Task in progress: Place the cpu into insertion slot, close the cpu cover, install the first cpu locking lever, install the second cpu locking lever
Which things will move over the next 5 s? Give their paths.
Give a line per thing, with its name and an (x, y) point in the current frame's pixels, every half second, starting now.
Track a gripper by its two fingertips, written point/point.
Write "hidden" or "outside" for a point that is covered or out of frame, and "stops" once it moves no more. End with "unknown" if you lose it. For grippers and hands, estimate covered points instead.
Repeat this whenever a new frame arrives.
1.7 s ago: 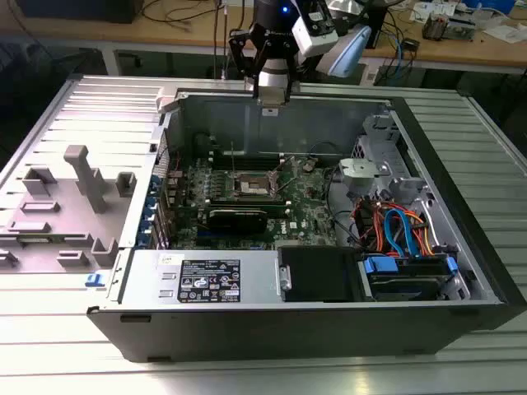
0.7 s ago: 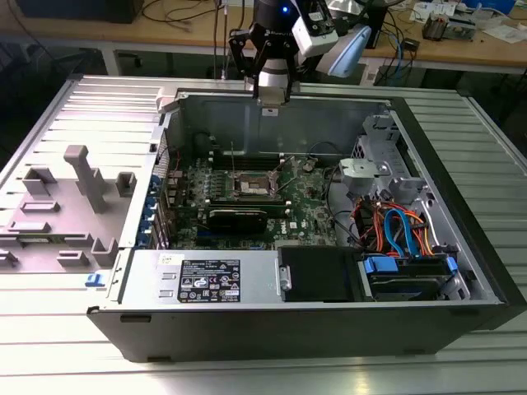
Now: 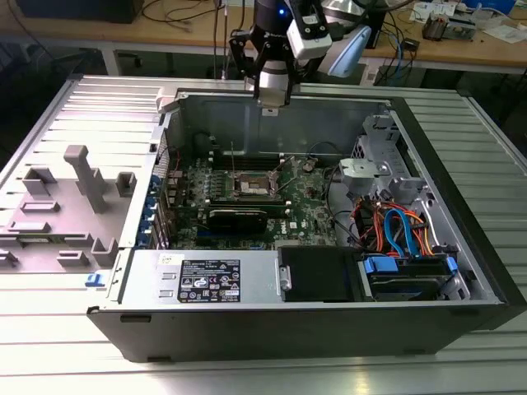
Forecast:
gripper: (285, 100)/(258, 97) (285, 101)/(259, 97) (286, 104)/(260, 98) (286, 104)/(260, 98) (286, 104)/(260, 98) (286, 106)/(261, 99) (287, 108)/(263, 99) stops

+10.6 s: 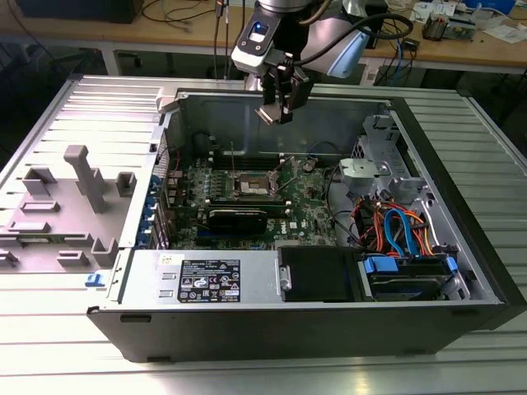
gripper: (284, 121)/(269, 106) (283, 122)/(269, 107) (281, 123)/(268, 108) (280, 124)/(267, 109) (280, 124)/(267, 109) (278, 125)/(267, 109) (276, 126)/(267, 110) (275, 127)/(266, 111) stops

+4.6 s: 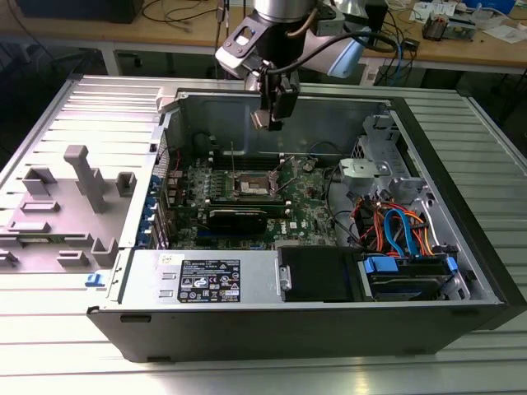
silver CPU chip: (266, 119) (265, 120) (265, 121) (264, 122) (264, 122) (264, 124) (263, 128) (263, 131) (263, 134) (263, 137) (263, 140)
gripper: (274, 128)/(266, 112) (271, 130)/(266, 113) (269, 131)/(265, 115) (269, 131)/(265, 115) (269, 132)/(265, 116) (268, 135)/(264, 118) (266, 138)/(264, 121) (265, 141)/(264, 124) (264, 144)/(264, 128) (265, 148)/(265, 131) (265, 151)/(264, 134)

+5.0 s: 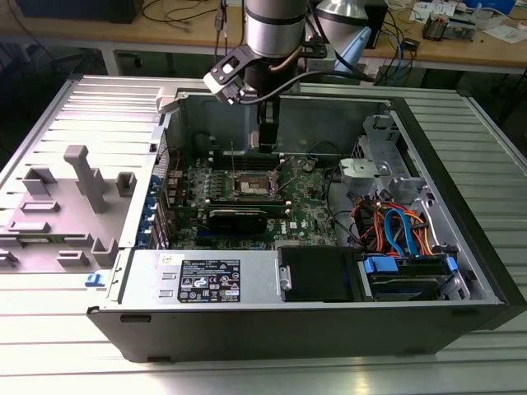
silver CPU chip: (263, 140) (262, 142) (262, 144) (261, 146) (261, 148) (261, 148) (261, 149) (260, 152) (259, 157) stops
gripper: (265, 151)/(264, 134) (265, 154)/(264, 136) (265, 156)/(265, 139) (265, 159)/(264, 142) (265, 159)/(264, 143) (265, 159)/(265, 143) (265, 160)/(265, 143) (265, 161)/(264, 144) (262, 167)/(261, 150) (262, 171)/(260, 154) (261, 172)/(260, 156)

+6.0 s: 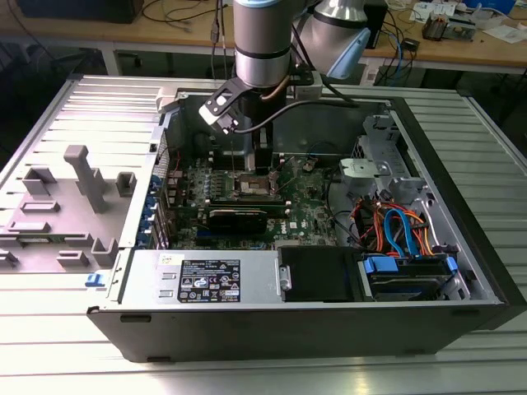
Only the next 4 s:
silver CPU chip: (257, 163) (257, 166) (256, 169) (256, 173) (255, 175) stops
gripper: (261, 173)/(260, 156) (261, 176)/(260, 159) (260, 179)/(259, 162) (259, 181)/(258, 165) (259, 185)/(258, 169) stops

